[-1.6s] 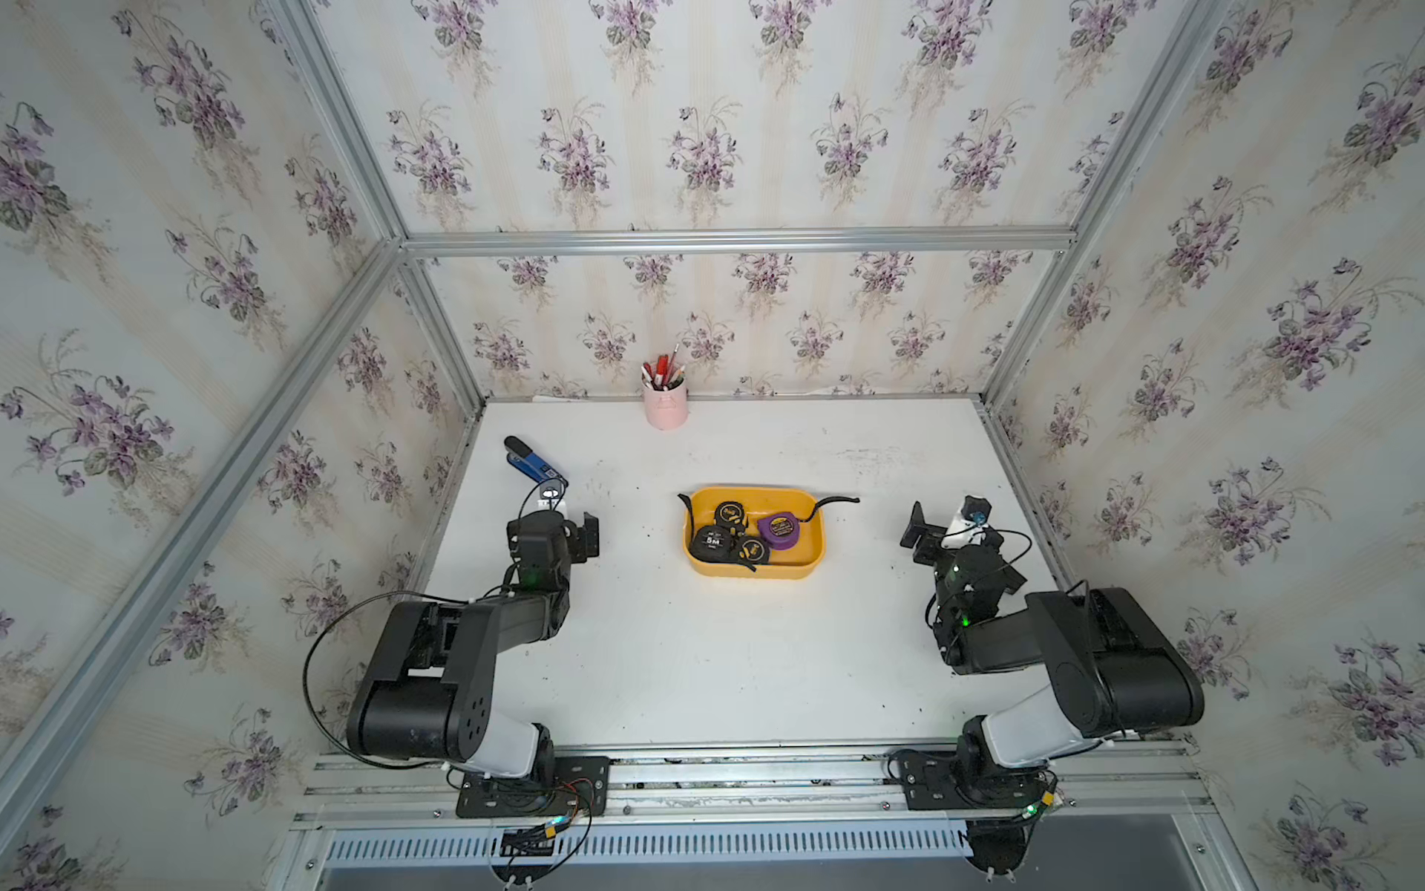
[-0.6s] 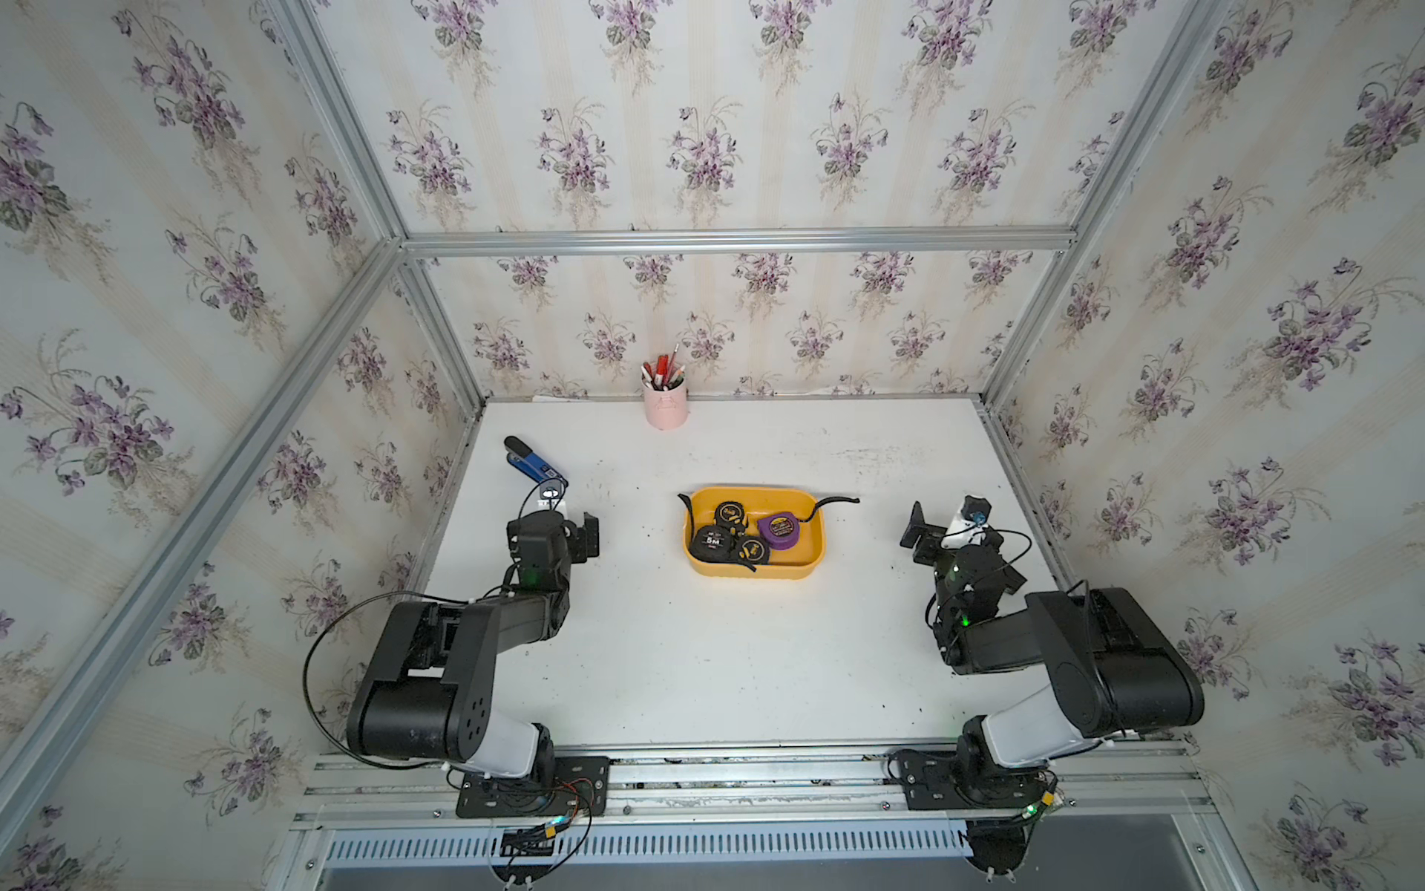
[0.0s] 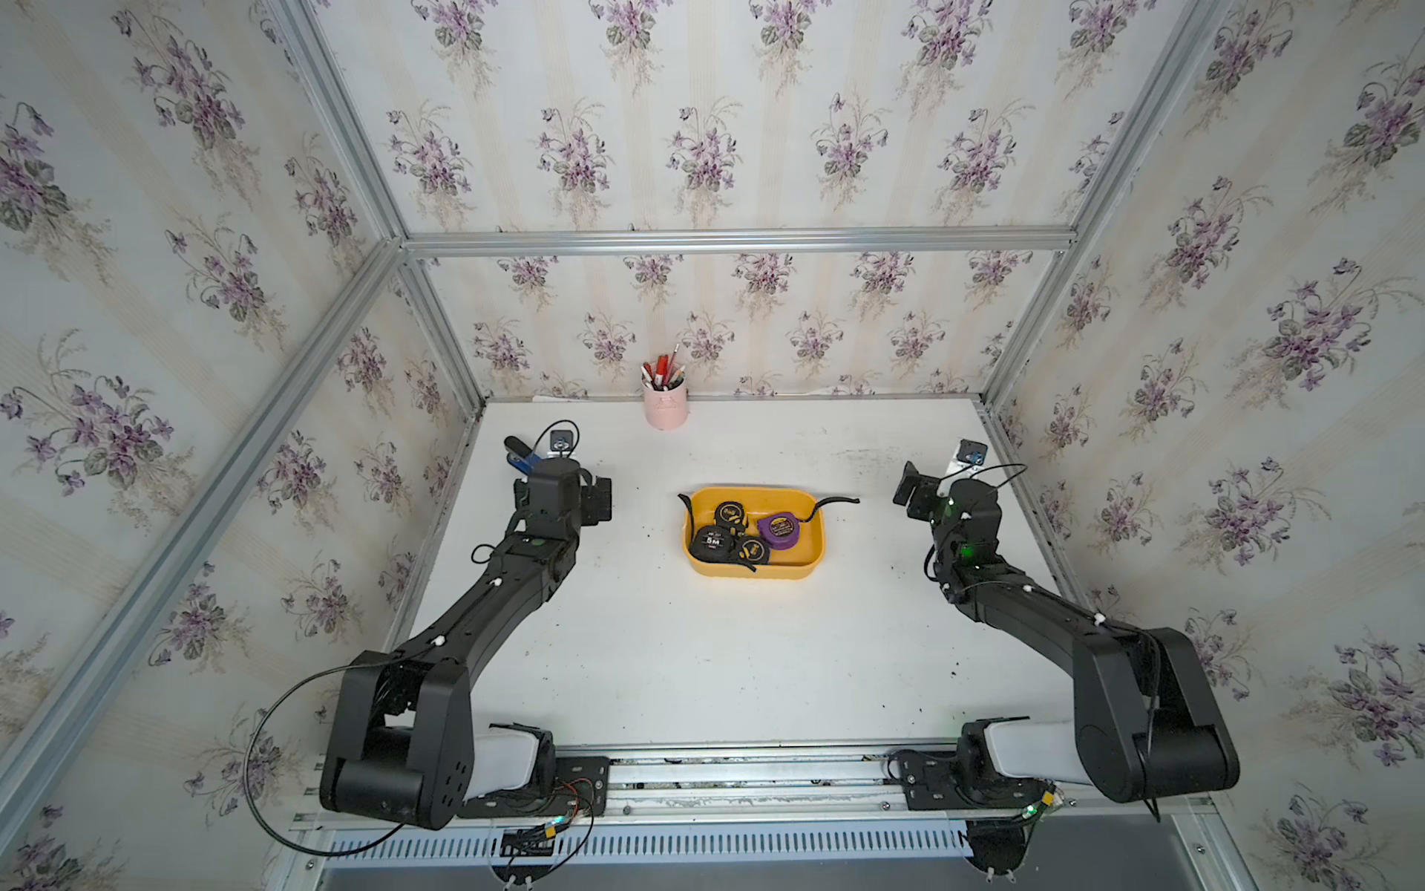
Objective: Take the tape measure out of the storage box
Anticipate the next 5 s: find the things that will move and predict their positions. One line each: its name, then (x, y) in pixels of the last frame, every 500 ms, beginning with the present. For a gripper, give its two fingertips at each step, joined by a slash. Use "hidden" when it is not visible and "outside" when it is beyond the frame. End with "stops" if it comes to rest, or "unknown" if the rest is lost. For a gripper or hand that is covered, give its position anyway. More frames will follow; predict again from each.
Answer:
black and yellow tape measure: (730, 515) (730, 515) (730, 515) (730, 515) (730, 515) (727, 508) (721, 497) (727, 472) (755, 470) (765, 480) (771, 486)
robot's left gripper: (541, 483)/(599, 482) (659, 477)/(714, 487) (708, 495)/(761, 504) (706, 505)/(756, 513) (702, 510)/(749, 514) (713, 517)/(741, 520) (709, 494)/(741, 495) (714, 468)/(747, 461) (743, 475)/(770, 456) (754, 484)/(780, 463) (753, 490)/(779, 467)
robot's right gripper: (908, 464)/(964, 476) (890, 449)/(943, 462) (895, 460)/(949, 472) (891, 468)/(946, 478) (887, 470)/(940, 480) (883, 472)/(936, 482) (865, 473)/(915, 481) (818, 502)/(857, 507) (764, 511)/(794, 507) (756, 491)/(787, 489) (756, 480)/(782, 479)

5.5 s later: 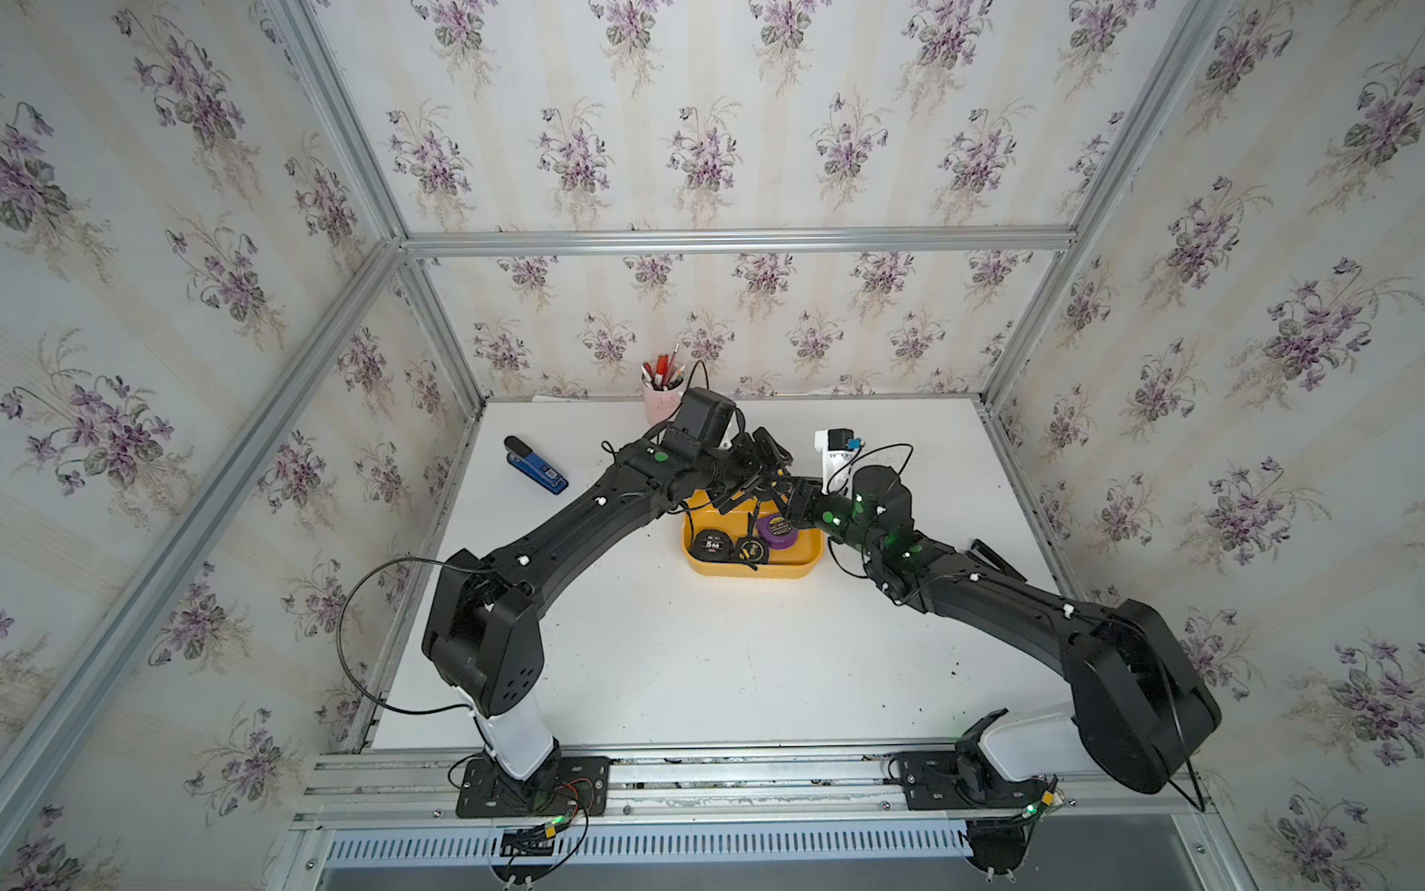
black and yellow tape measure: (775, 488) (811, 539) (817, 592) (805, 622) (808, 633) stops
robot's left gripper: (752, 490)/(789, 458) (725, 477)/(771, 453) (730, 473)/(781, 471) (734, 489)/(784, 493) (740, 497)/(789, 502) (739, 505)/(788, 512) (761, 511)/(805, 528) (762, 517)/(795, 548) (767, 515)/(796, 550) (767, 518)/(787, 541) (761, 452)/(793, 467)
robot's right gripper: (763, 480)/(775, 480) (806, 527)/(821, 529) (826, 623)/(842, 628) (799, 620)/(814, 623) (795, 635)/(820, 641) (808, 616)/(854, 626) (835, 586)/(885, 598) (833, 581)/(883, 593) (831, 579)/(881, 592) (828, 578)/(877, 591) (818, 565)/(863, 575)

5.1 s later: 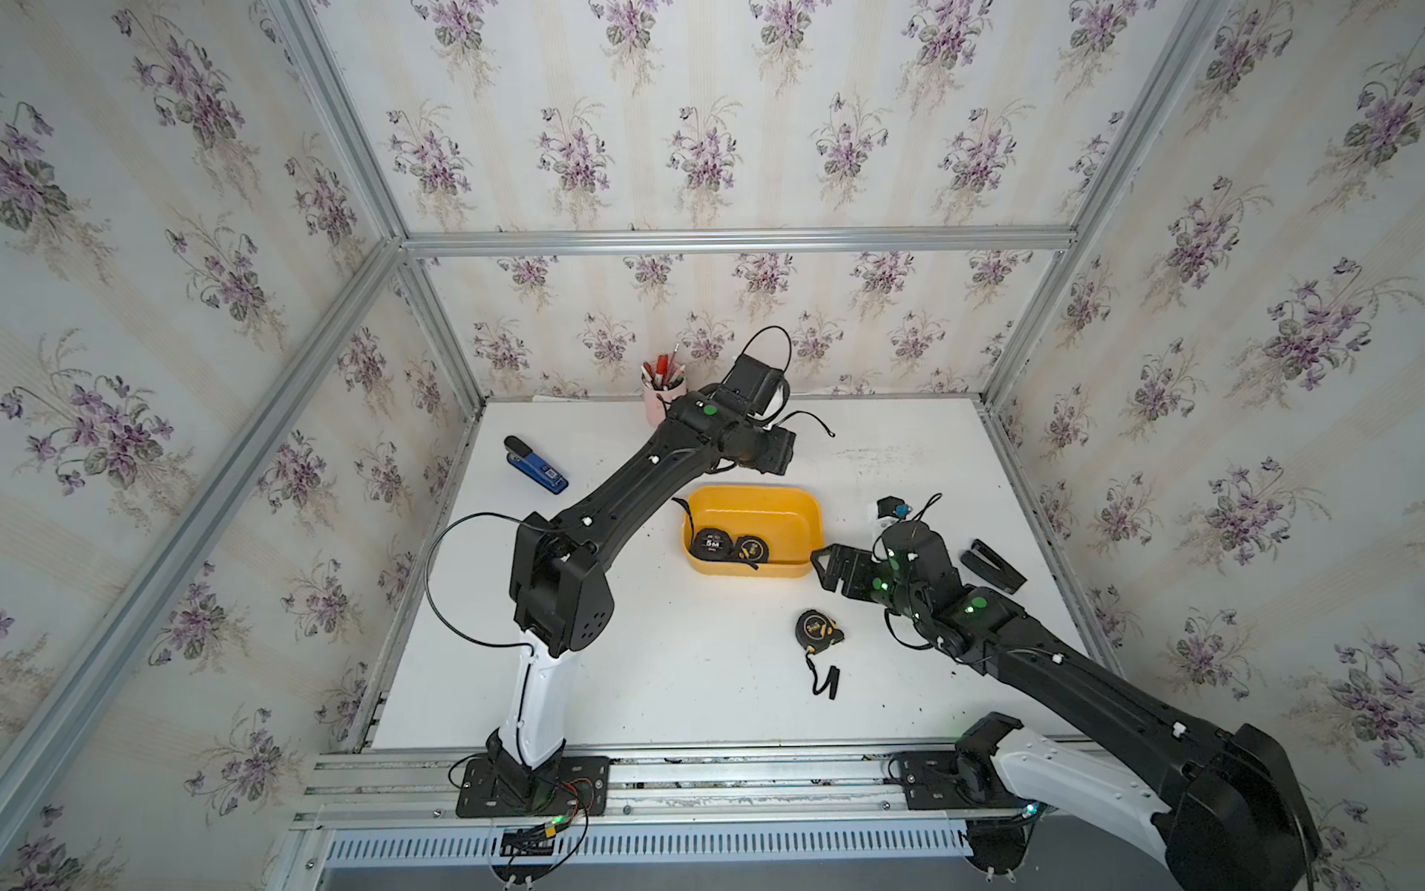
purple tape measure: hidden (766, 480) (779, 479) (784, 484) (792, 489) (796, 544) (783, 629) (770, 642) (759, 640) stops
robot's left gripper: (754, 448)/(789, 457) (762, 475)/(793, 457) (774, 490)/(799, 462) (775, 495)/(797, 465) (771, 490)/(795, 459) (719, 476)/(767, 452) (695, 460)/(749, 465) (686, 467)/(740, 475) (676, 451)/(733, 455) (674, 456)/(730, 459) (680, 460)/(735, 467)
robot's right gripper: (813, 556)/(857, 565) (784, 505)/(820, 511) (779, 490)/(812, 495) (767, 473)/(797, 479) (768, 472)/(779, 474) (789, 522)/(804, 524) (774, 645)/(786, 644) (758, 639)/(771, 637) (744, 646)/(758, 642) (742, 647)/(772, 637) (757, 596)/(795, 583)

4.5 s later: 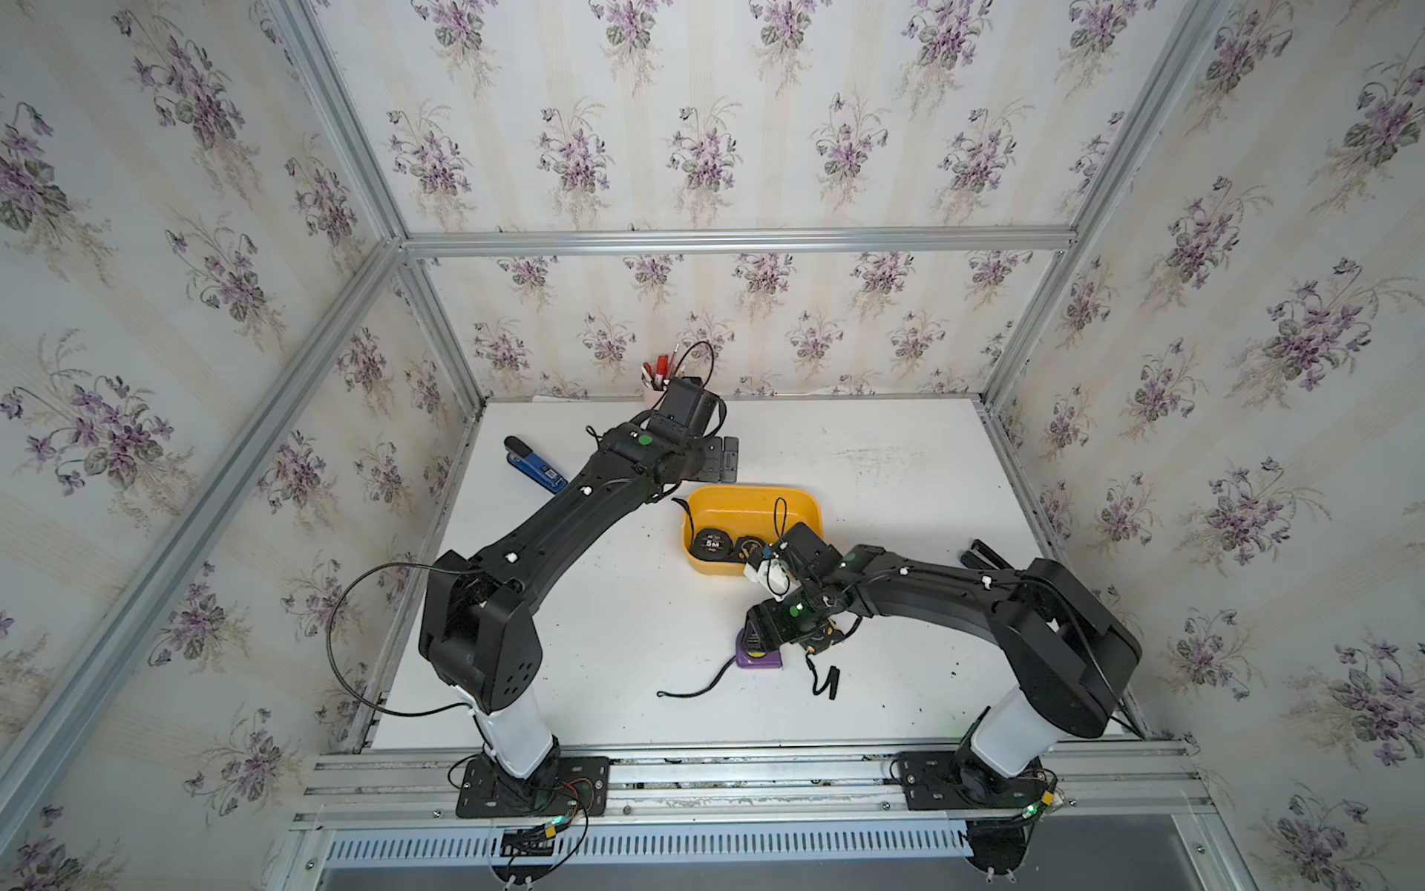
robot's left gripper: (674, 456)/(730, 459) (682, 462)/(736, 469) (722, 500)/(770, 518) (726, 518)/(771, 541) (739, 521)/(781, 546) (737, 533)/(779, 559) (737, 534)/(777, 563) (739, 539)/(768, 559) (750, 526)/(769, 539) (735, 518)/(771, 545) (727, 523)/(761, 557)
robot's right gripper: (742, 647)/(773, 636) (761, 591)/(799, 579) (789, 557)/(833, 552) (799, 553)/(842, 551) (800, 559)/(844, 558) stops

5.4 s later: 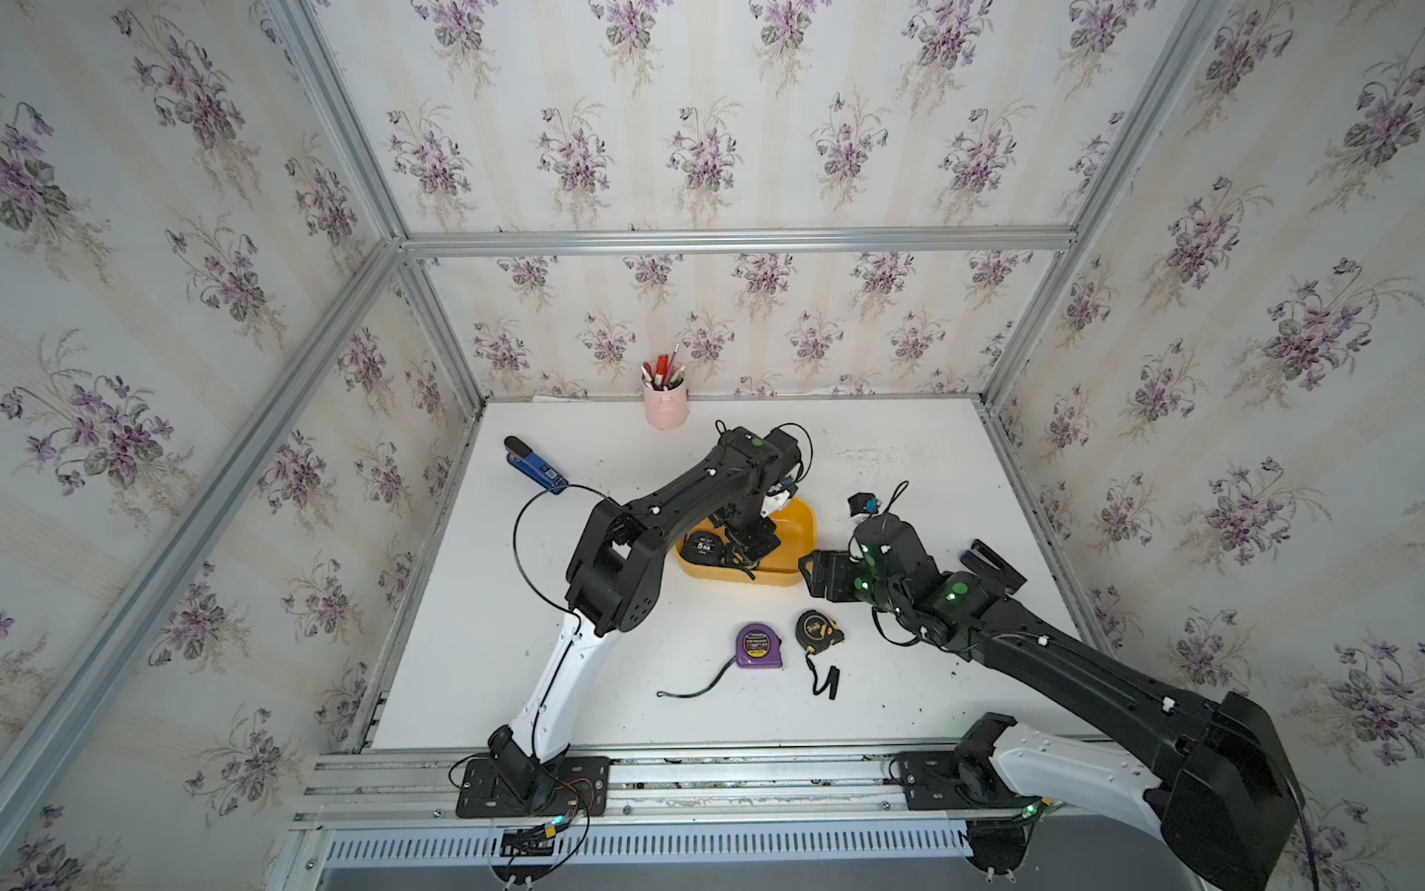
black and yellow tape measure: (741, 552) (741, 551) (741, 549) (741, 546) (747, 520) (767, 472) (787, 466) (802, 462) (804, 466) (810, 466) (825, 472)
robot's left gripper: (721, 527)/(753, 562) (721, 533)/(751, 569) (724, 524)/(754, 560) (728, 528)/(753, 556) (733, 516)/(756, 541) (745, 452)/(780, 462) (778, 465)/(811, 448) (787, 465)/(818, 444) (790, 474)/(820, 453) (793, 471)/(822, 449) (769, 468)/(814, 442)
robot's right gripper: (800, 563)/(843, 563) (800, 564)/(843, 564) (797, 562)/(840, 562) (797, 561)/(839, 561) (802, 557)/(844, 558) (799, 535)/(839, 538) (777, 496)/(813, 497) (788, 486)/(827, 486) (787, 475)/(825, 477) (793, 471)/(808, 471) (808, 481)/(825, 482)

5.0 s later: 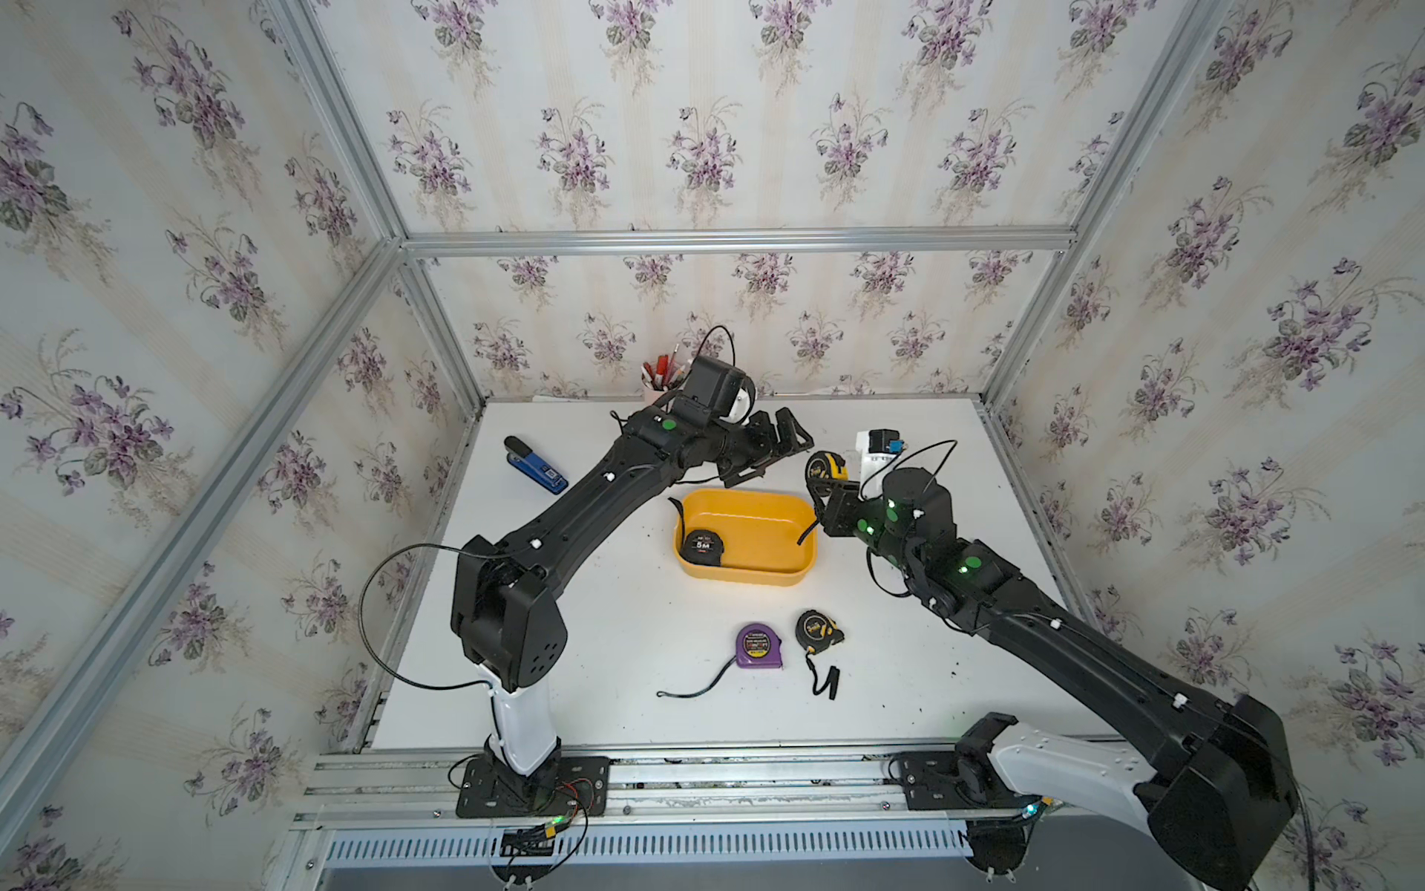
black and yellow tape measure: (826, 472) (849, 565) (864, 608) (871, 618) (871, 628) (878, 637) stops
robot's left gripper: (765, 467)/(810, 441) (704, 462)/(759, 462) (688, 476)/(742, 483) (687, 480)/(741, 488) (688, 483)/(742, 491) (691, 487)/(745, 495) (689, 508)/(741, 523) (680, 521)/(730, 540) (692, 533)/(740, 554) stops
robot's right gripper: (810, 482)/(827, 483) (840, 576)/(857, 579) (840, 631)/(858, 636) (860, 624)/(877, 634) (850, 633)/(866, 642) (848, 630)/(887, 655) (875, 621)/(921, 648) (873, 586)/(919, 610) (866, 585)/(911, 609) stops

